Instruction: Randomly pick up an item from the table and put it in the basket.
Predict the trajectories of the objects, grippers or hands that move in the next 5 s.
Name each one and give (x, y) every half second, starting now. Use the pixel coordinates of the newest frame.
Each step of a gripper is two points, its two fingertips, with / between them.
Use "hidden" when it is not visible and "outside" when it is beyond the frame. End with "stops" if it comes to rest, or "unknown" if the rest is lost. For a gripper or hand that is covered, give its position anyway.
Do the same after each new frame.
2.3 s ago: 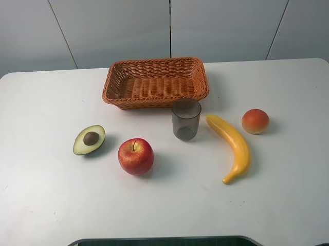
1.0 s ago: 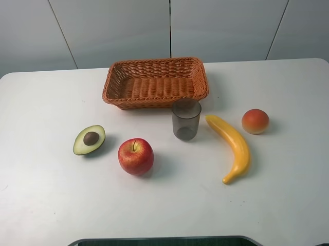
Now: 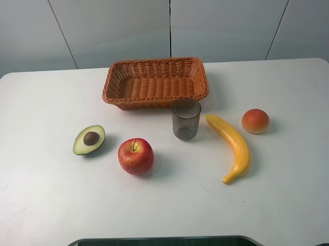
red apple: (136, 157) (136, 157) (136, 157) (136, 157) (136, 157) (136, 157) (136, 155) (136, 151) (135, 145) (150, 116) (171, 76)
black robot gripper: outside outside (185, 145)/(198, 116) (141, 152)/(153, 122) (122, 166)/(132, 135) (127, 174)/(136, 143) (130, 172)/(137, 145) (129, 166)/(137, 142) (127, 160)/(138, 136) (139, 128)/(157, 108) (157, 83)/(186, 70)

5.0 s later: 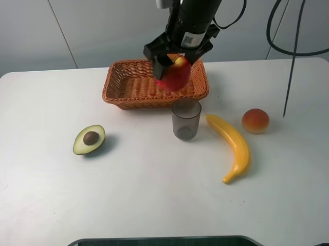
red apple: (173, 73) (175, 72) (177, 71) (174, 71) (164, 72) (170, 72) stops
black robot gripper: (159, 79)/(188, 67) (161, 77)/(190, 67) (164, 75)/(191, 68) (165, 70)/(193, 65) (163, 64)/(197, 57) (215, 69)/(254, 66) (291, 78)/(315, 79) outside outside outside outside

